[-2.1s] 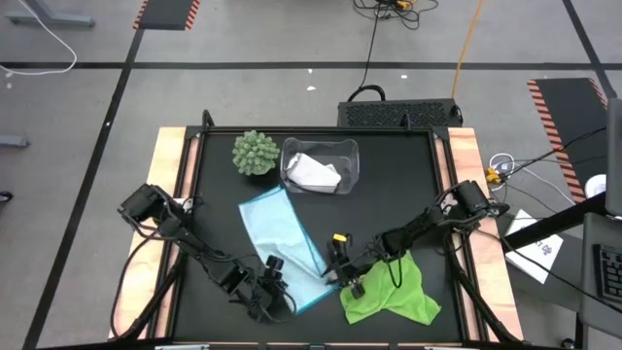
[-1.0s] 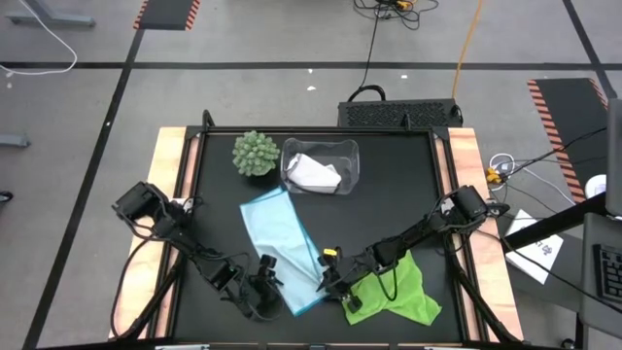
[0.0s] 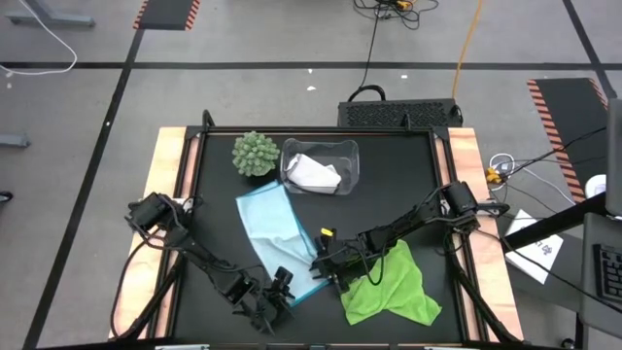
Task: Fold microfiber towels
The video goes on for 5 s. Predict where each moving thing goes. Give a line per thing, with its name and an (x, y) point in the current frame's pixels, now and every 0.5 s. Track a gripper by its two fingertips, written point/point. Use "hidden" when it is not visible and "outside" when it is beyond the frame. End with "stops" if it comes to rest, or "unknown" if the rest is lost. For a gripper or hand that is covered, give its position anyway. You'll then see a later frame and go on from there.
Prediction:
light blue microfiber towel: (282, 243) (282, 242) (282, 243) (282, 244) (282, 243) (281, 242) (281, 241) (280, 240) (279, 238) (277, 234) (276, 229)
left gripper: (295, 297)/(293, 315) (294, 298)/(294, 305) (294, 292)/(293, 297) (295, 288)/(294, 292) (297, 285)/(296, 289) (298, 282)/(297, 285) (299, 278)/(298, 282) (300, 274)/(299, 278) (294, 276)/(293, 280) (279, 270)/(278, 274) (265, 251)/(264, 255)
right gripper: (310, 269)/(313, 278) (309, 270)/(312, 279) (306, 274)/(312, 286) (304, 275)/(312, 291) (305, 275)/(313, 291) (307, 272)/(314, 288) (308, 271)/(315, 287) (310, 270)/(317, 286) (315, 272)/(318, 281) (311, 265)/(312, 269) (301, 241)/(303, 244)

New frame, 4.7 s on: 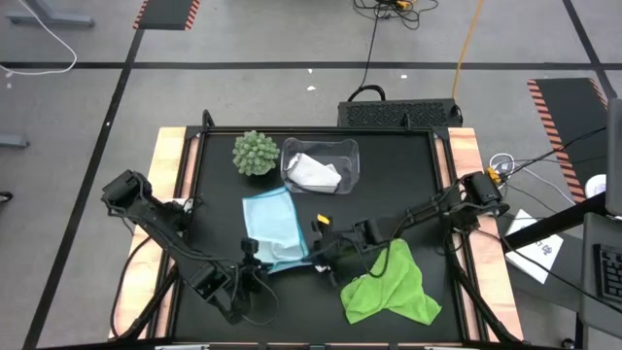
light blue microfiber towel: (276, 232) (275, 227) (275, 223) (274, 220) (275, 217) (274, 214) (274, 214) (276, 223) (280, 261) (282, 269) (280, 267)
left gripper: (272, 265)/(271, 269) (260, 242)/(260, 246) (254, 221)/(255, 225) (251, 207)/(253, 211) (249, 202)/(250, 205) (243, 197)/(253, 207) (242, 213)/(250, 227) (244, 221)/(251, 235) (253, 243)/(256, 251) (252, 249)/(254, 257) (251, 249)/(251, 255)
right gripper: (305, 258)/(307, 262) (298, 229)/(299, 232) (293, 210)/(295, 213) (291, 200)/(294, 203) (291, 194)/(294, 198) (288, 190)/(291, 200) (289, 214)/(291, 224) (289, 223)/(291, 233) (294, 261)/(295, 272) (294, 268)/(295, 281) (282, 241)/(287, 254)

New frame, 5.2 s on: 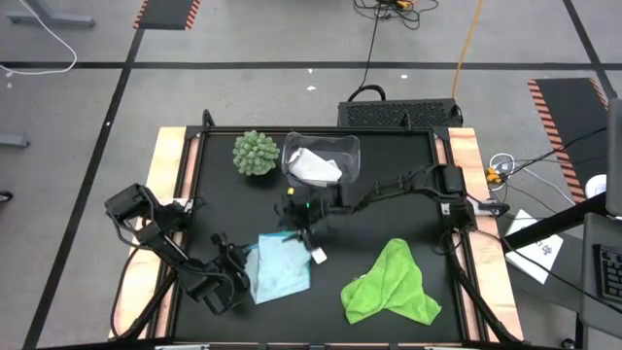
light blue microfiber towel: (279, 266) (277, 263) (285, 260) (293, 256) (301, 256) (302, 256) (302, 256) (301, 256) (300, 256) (295, 253) (294, 252)
left gripper: (251, 248)/(250, 254) (250, 244)/(249, 250) (259, 237)/(259, 253) (268, 231)/(268, 257) (276, 228)/(276, 260) stops
right gripper: (277, 227)/(283, 241) (276, 233)/(282, 245) (280, 234)/(286, 242) (284, 234)/(289, 239) (290, 230)/(295, 233) (297, 223)/(301, 228) (297, 222)/(301, 228) (294, 223)/(298, 228) (291, 225)/(295, 227) (281, 231)/(285, 233) (281, 235)/(285, 236)

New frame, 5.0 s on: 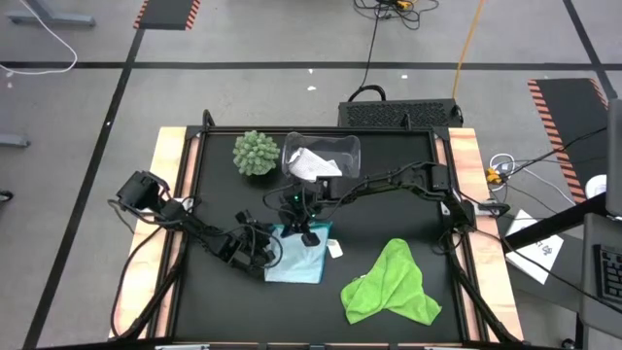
light blue microfiber towel: (294, 252) (291, 249) (287, 247) (287, 246) (284, 254) stops
left gripper: (275, 227)/(275, 259) (271, 224)/(271, 256) (267, 221)/(267, 254) (261, 226)/(263, 257) (263, 246)/(264, 262) (259, 262)/(259, 271) (250, 271)/(250, 284) (253, 274)/(252, 291) (260, 277)/(257, 296) (266, 280)/(262, 300) (265, 276)/(266, 303)
right gripper: (281, 235)/(285, 236) (277, 230)/(281, 238) (273, 225)/(278, 239) (285, 221)/(291, 236) (296, 237)/(300, 249) (297, 247)/(301, 259) (297, 244)/(301, 259) (296, 248)/(300, 263) (294, 254)/(298, 269) (293, 261)/(296, 275) (293, 264)/(298, 278)

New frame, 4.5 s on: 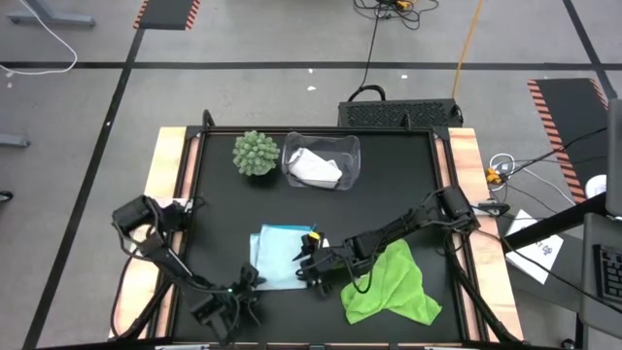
light blue microfiber towel: (281, 257) (281, 254) (282, 251) (285, 257) (287, 257) (288, 257) (289, 258) (290, 259) (291, 260) (291, 255) (293, 244)
left gripper: (266, 280)/(262, 300) (265, 276)/(266, 303) (264, 272)/(269, 305) (268, 270)/(271, 279) (269, 263)/(271, 268) (269, 262)/(271, 267) (270, 262)/(272, 267) (270, 262)/(272, 266) (275, 251)/(276, 255) (279, 237)/(280, 242) (286, 222)/(286, 229)
right gripper: (293, 261)/(296, 275) (293, 264)/(298, 278) (293, 267)/(299, 281) (290, 272)/(301, 291) (290, 268)/(302, 291) (296, 273)/(305, 292) (302, 272)/(307, 289) (309, 271)/(310, 286) (312, 276)/(313, 287) stops

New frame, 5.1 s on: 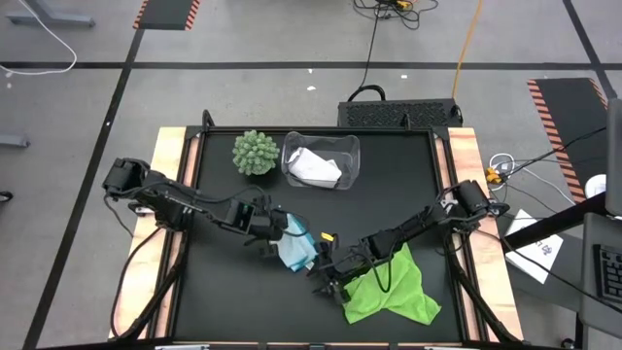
light blue microfiber towel: (294, 241) (292, 240) (290, 240) (289, 239) (289, 239) (290, 240) (292, 239) (294, 235) (297, 229) (300, 216) (304, 196)
left gripper: (288, 219)/(288, 227) (282, 227)/(281, 238) (276, 236)/(275, 250) (270, 244)/(268, 262) (270, 253)/(267, 283) (277, 248)/(276, 283) (283, 239)/(285, 275) (286, 237)/(290, 265) (290, 233)/(294, 259) (294, 217)/(297, 240) (300, 190)/(300, 203)
right gripper: (307, 274)/(313, 292) (305, 264)/(311, 282) (303, 253)/(309, 272) (300, 243)/(307, 262) (301, 229)/(300, 245) (303, 227)/(302, 242) (304, 230)/(305, 243) (307, 242)/(311, 253) (309, 250)/(316, 256) (310, 252)/(317, 258) (309, 260)/(319, 272)

